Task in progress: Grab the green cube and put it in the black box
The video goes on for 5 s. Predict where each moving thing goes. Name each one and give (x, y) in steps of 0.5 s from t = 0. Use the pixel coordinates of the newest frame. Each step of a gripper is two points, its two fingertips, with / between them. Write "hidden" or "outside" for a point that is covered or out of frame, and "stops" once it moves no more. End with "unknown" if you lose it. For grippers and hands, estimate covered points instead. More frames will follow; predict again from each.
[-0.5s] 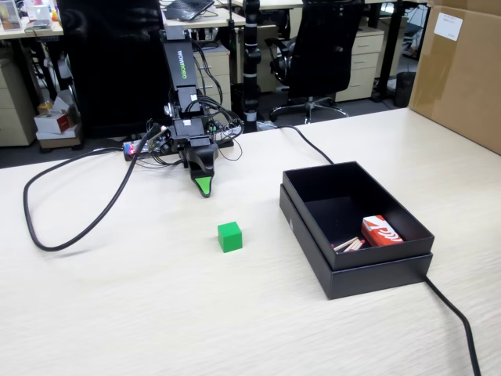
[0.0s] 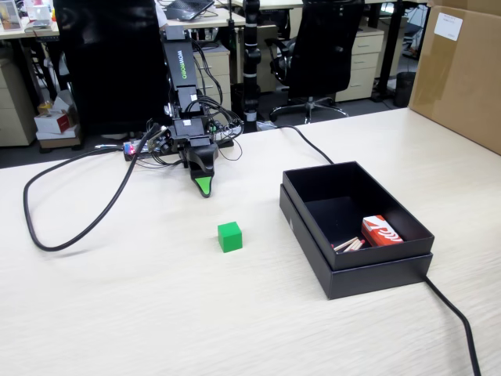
green cube: (230, 237) (230, 237) (230, 237) (230, 237) (230, 237) (230, 237) (230, 237) (230, 237) (234, 226) (240, 208) (246, 189)
black robot gripper: (207, 197)/(211, 175) (207, 197)/(211, 175) (207, 197)/(211, 175) (207, 197)/(211, 175) (207, 197)/(211, 175) (207, 189)/(212, 180) (207, 179)/(214, 185) (218, 211)/(228, 225) (226, 216)/(238, 231) (233, 204)/(245, 216) (240, 192)/(252, 201)

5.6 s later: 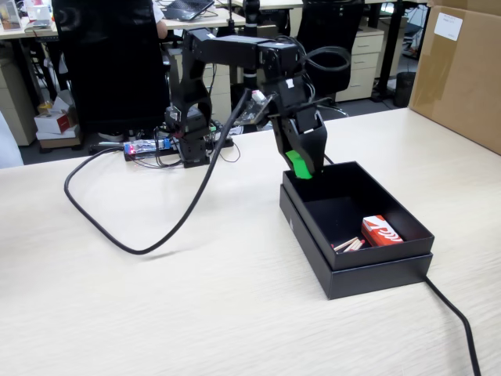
green cube: (304, 164) (322, 209) (324, 214) stops
black robot gripper: (299, 174)/(317, 176) (315, 215)/(332, 222) (317, 197)/(349, 196) (273, 157)/(292, 145) (216, 177)/(221, 165) (208, 193)/(211, 178) stops

